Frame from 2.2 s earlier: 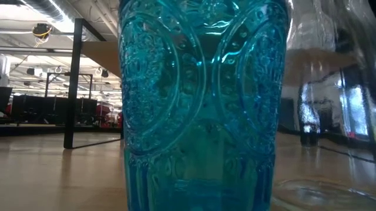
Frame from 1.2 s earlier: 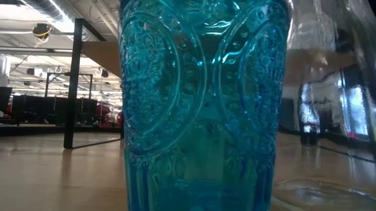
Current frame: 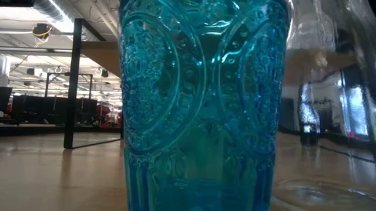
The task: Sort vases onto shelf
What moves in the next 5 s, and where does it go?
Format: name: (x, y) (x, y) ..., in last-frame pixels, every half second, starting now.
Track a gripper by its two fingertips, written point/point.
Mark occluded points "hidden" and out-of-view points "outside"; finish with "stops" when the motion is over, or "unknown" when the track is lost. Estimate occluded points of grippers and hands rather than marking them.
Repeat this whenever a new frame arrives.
pink glass vase: hidden hidden (24, 32) (103, 4) (128, 18) hidden hidden hidden hidden hidden hidden

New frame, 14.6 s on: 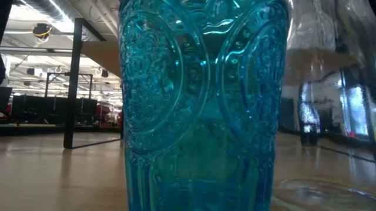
pink glass vase: hidden hidden hidden hidden hidden hidden hidden hidden (125, 2) (132, 6) (130, 15)
black gripper: outside outside outside outside outside outside outside outside outside (125, 6)/(150, 6) (122, 13)/(147, 13)

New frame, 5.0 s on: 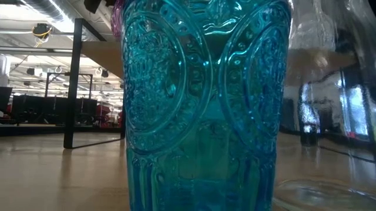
black gripper: (122, 13)/(147, 13) (122, 14)/(147, 14) (123, 15)/(149, 15) (124, 16)/(150, 16) (124, 14)/(151, 14) (121, 6)/(153, 6) outside outside outside outside outside

